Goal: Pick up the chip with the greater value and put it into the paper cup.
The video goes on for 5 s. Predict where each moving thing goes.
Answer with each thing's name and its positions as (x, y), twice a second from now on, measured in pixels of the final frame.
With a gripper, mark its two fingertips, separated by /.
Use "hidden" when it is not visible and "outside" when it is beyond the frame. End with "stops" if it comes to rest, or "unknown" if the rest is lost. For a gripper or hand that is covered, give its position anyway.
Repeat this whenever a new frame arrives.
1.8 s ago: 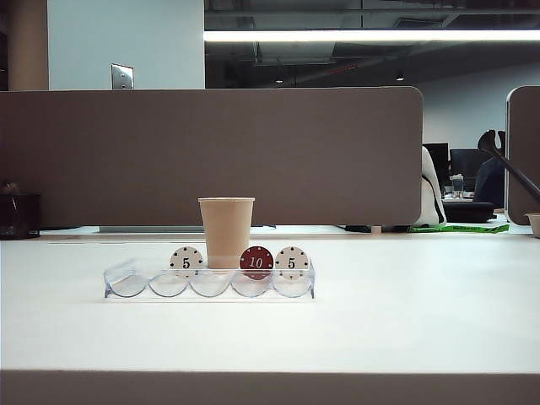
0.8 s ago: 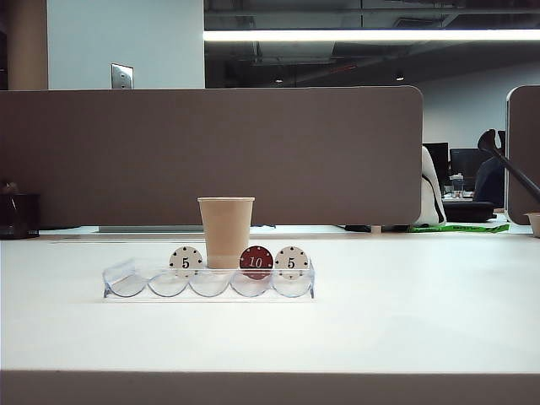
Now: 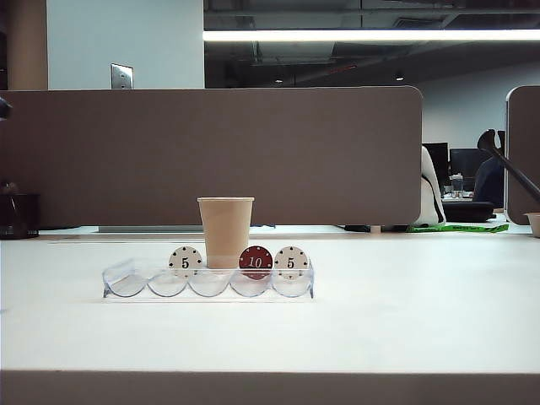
robot's left gripper: (2, 107)/(3, 107) (60, 134)/(60, 134) (86, 147)/(86, 147) (93, 152)/(94, 152) (98, 173)/(99, 173) (100, 168)/(101, 168) (100, 168)/(101, 168) (100, 168)/(101, 168) (99, 173)/(100, 173) stops
robot's right gripper: outside (387, 107)/(388, 107) (314, 148)/(314, 148) (295, 164)/(295, 164) (291, 170)/(291, 170) (267, 208)/(267, 208) (256, 217)/(267, 213) (264, 248)/(271, 236) (259, 200)/(266, 189) (237, 177)/(246, 175) (234, 203)/(242, 202)

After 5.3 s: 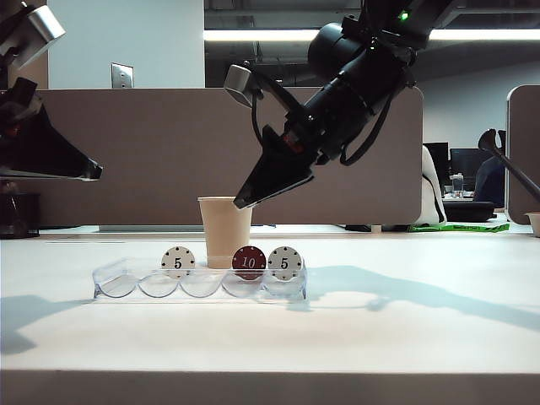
robot's right gripper: (233, 204)/(241, 204) (232, 225)/(240, 224) (235, 242)/(244, 238) (236, 241)/(245, 237) (238, 245)/(246, 241) (240, 244)/(245, 241) (238, 242)/(244, 238) (234, 254)/(244, 247) (236, 264)/(245, 257) (237, 261)/(243, 256) (236, 251)/(242, 247)

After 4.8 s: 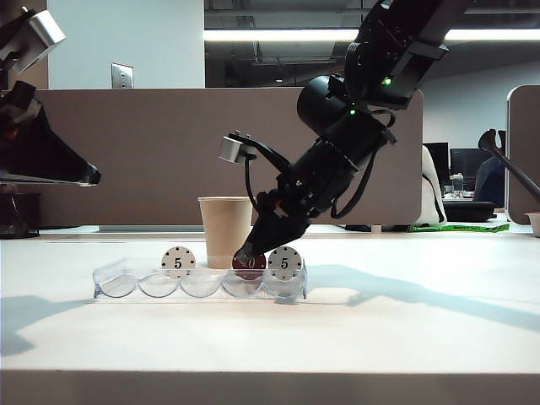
red 10 poker chip: (249, 263) (249, 263) (249, 259) (248, 242) (234, 173) (224, 155) (224, 169) hidden hidden hidden hidden
robot's left gripper: (97, 178)/(99, 178) (97, 178)/(99, 178) (97, 178)/(99, 178) (97, 178)/(99, 178) (97, 178)/(99, 178) (97, 178)/(99, 178) (97, 178)/(99, 178) (97, 178)/(99, 178) (90, 176)/(91, 176) (98, 123)/(99, 123) (73, 82)/(74, 82)
robot's right gripper: (237, 260)/(243, 255) (239, 253)/(244, 250) (240, 253)/(243, 251) (241, 251)/(242, 250) (231, 160)/(232, 160) (218, 130)/(219, 130) (222, 156)/(222, 156) (221, 156)/(223, 156) (261, 132)/(261, 132) (366, 102)/(366, 102) (467, 95)/(468, 95)

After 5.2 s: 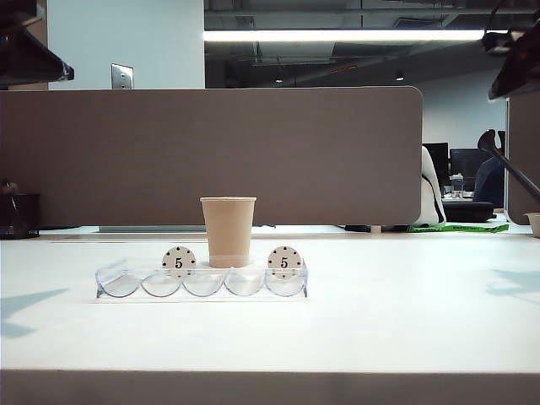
robot's left gripper: (70, 73)/(71, 73) (62, 45)/(63, 44) (38, 29)/(38, 28) outside outside outside outside outside outside outside outside
robot's right gripper: (493, 96)/(493, 96) outside outside outside outside outside outside outside outside outside outside

